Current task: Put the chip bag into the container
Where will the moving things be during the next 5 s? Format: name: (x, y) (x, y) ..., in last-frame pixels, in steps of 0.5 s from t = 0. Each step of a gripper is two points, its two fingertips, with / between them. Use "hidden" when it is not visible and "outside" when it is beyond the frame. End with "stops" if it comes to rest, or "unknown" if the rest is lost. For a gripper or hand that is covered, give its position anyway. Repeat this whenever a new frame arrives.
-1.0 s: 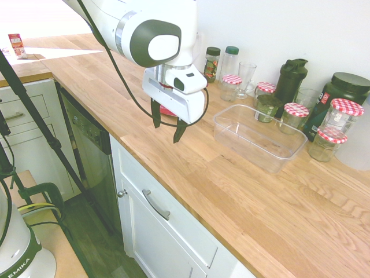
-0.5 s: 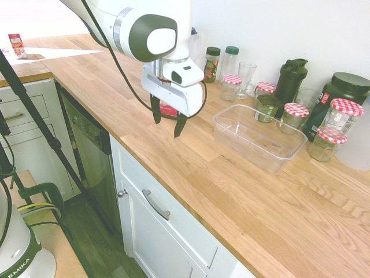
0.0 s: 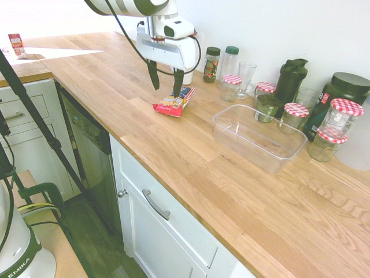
red chip bag: (175, 102) (175, 102) (175, 102) (175, 102) (175, 102) (176, 103) (176, 104) (179, 99) (181, 91) (213, 83) (248, 106)
gripper: (177, 94)/(159, 87) (176, 75)/(159, 70) (180, 81)/(164, 77) (182, 85)/(166, 80) (188, 90)/(172, 86) (188, 93)/(172, 89) (189, 95)/(176, 92) (187, 95)/(181, 93) (189, 84)/(183, 83) (210, 69)/(210, 69) (257, 89)/(257, 89)

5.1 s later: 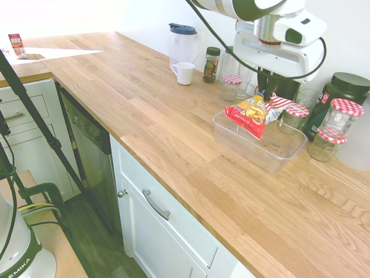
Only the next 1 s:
red chip bag: (257, 114) (256, 121) (255, 127)
gripper: (264, 98)/(264, 98) (265, 113)/(265, 113) (262, 118)/(262, 118)

